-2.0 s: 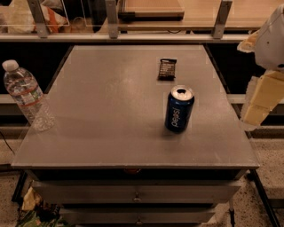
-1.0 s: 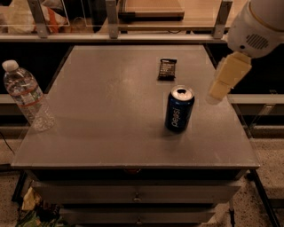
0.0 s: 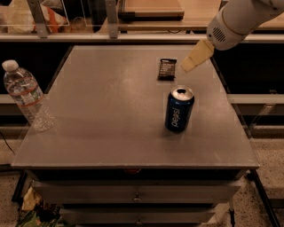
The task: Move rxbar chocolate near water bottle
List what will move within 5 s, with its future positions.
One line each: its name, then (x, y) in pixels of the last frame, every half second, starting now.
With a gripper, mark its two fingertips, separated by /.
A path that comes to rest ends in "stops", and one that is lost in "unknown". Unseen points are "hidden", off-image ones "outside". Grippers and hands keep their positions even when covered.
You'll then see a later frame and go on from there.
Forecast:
robot gripper: (182, 72)/(183, 67) (172, 72)/(174, 66) (168, 72)/(171, 67) (165, 73)/(168, 66) (159, 73)/(162, 66) (155, 73)/(159, 66) (153, 74)/(157, 65) (154, 74)/(158, 65) (156, 78)/(160, 68) (155, 79)/(159, 71) (155, 78)/(158, 71)

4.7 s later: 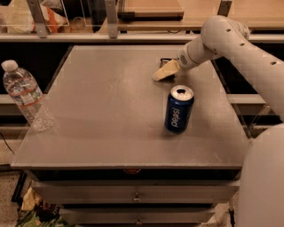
black rxbar chocolate bar: (167, 70) (168, 69) (168, 67) (167, 65) (165, 63) (161, 62) (158, 61) (153, 51) (149, 59) (146, 63) (141, 67)
robot gripper: (154, 79)/(159, 71) (155, 77)/(158, 71) (155, 76)/(158, 71) (157, 74)/(159, 69) (158, 72)/(160, 67) (158, 70)/(160, 65) (159, 67)/(161, 63) (159, 58)/(160, 54) (157, 63)/(157, 59) (155, 67)/(156, 63) (149, 68)/(150, 64)

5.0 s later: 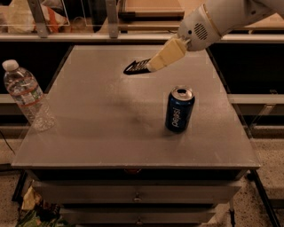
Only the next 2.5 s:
black rxbar chocolate bar: (141, 67) (130, 80) (118, 93) (105, 104) (94, 109) (83, 114)
robot gripper: (149, 68)/(150, 64) (136, 81)/(137, 77) (123, 95)/(124, 90) (110, 107)/(111, 102) (99, 113)/(99, 108) (87, 119)/(87, 114)

